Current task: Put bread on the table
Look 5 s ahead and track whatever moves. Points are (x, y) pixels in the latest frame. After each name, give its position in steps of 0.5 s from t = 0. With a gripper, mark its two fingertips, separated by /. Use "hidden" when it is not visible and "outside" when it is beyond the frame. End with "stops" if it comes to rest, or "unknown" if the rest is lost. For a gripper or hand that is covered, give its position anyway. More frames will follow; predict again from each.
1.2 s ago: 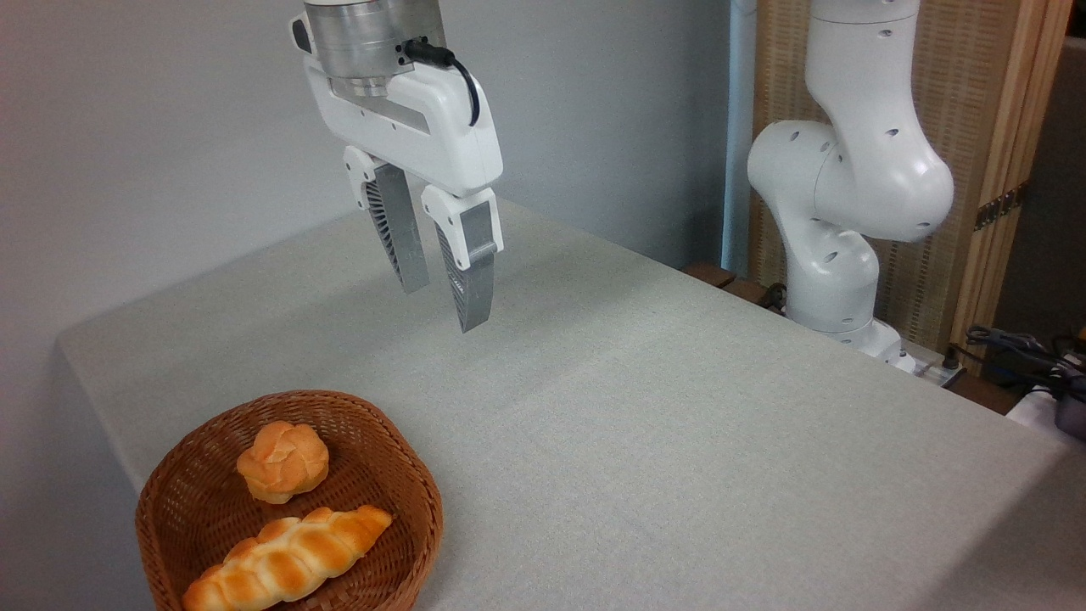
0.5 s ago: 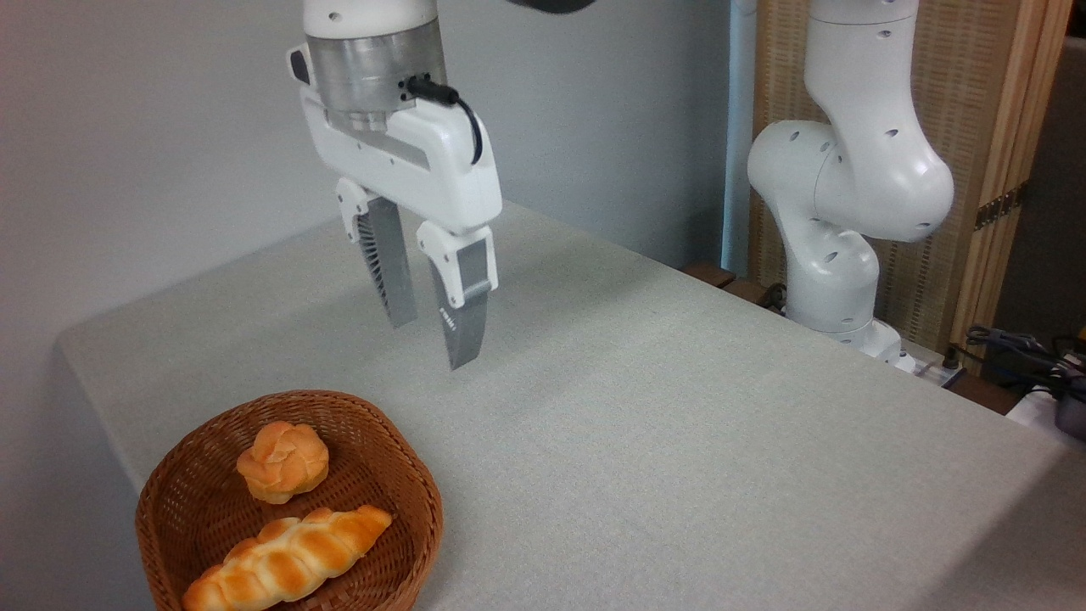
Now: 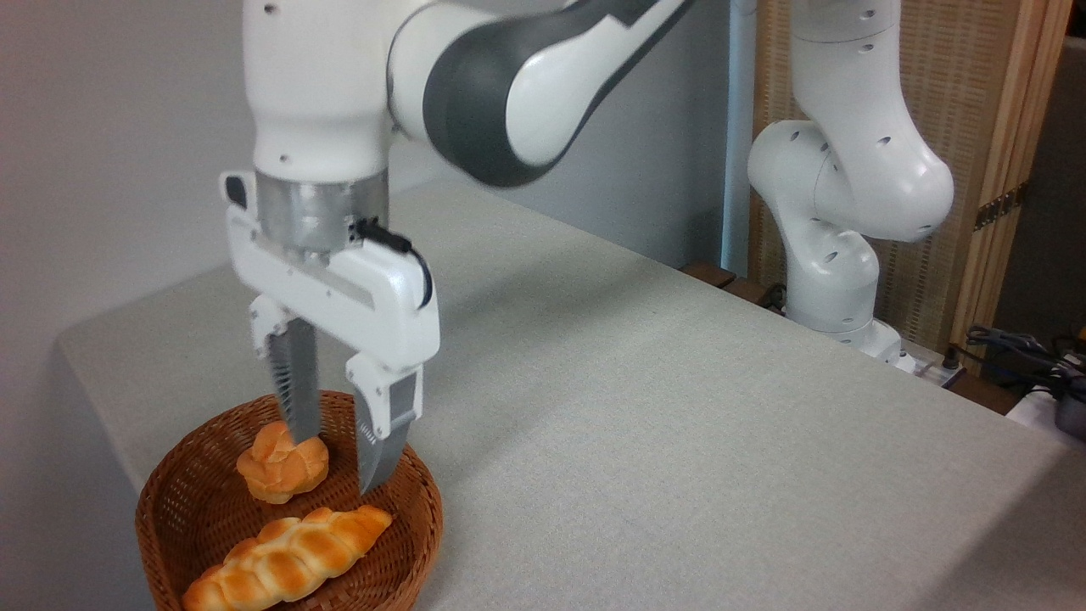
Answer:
long braided bread: (288, 558) (288, 558) (288, 558) (288, 558) (287, 558) (276, 540) (300, 455) (378, 409) (456, 362) (475, 362) (479, 374)
robot gripper: (305, 438)/(370, 491) (253, 533)/(317, 587) (244, 546)/(307, 599) (253, 553)/(297, 594) (260, 557)/(292, 587) (244, 533)/(277, 567) (268, 441)/(307, 475) (350, 401)/(383, 430) (432, 361)/(460, 384) (439, 346)/(471, 373) (427, 338)/(467, 371)

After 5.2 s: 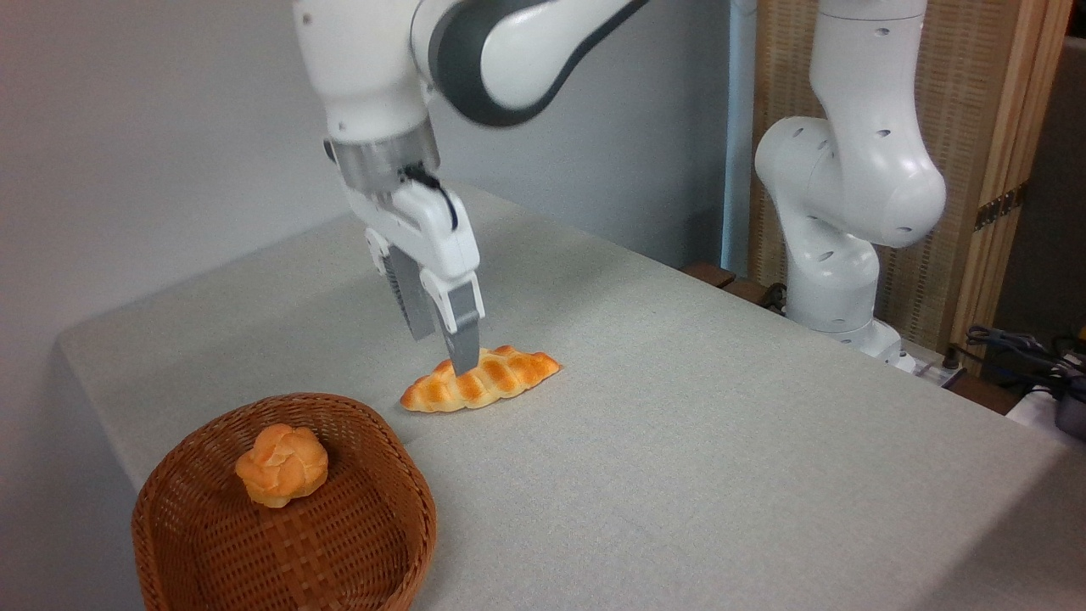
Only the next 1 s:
robot gripper: (423, 334)/(465, 370) (415, 279)/(473, 317) (403, 261)/(465, 298)

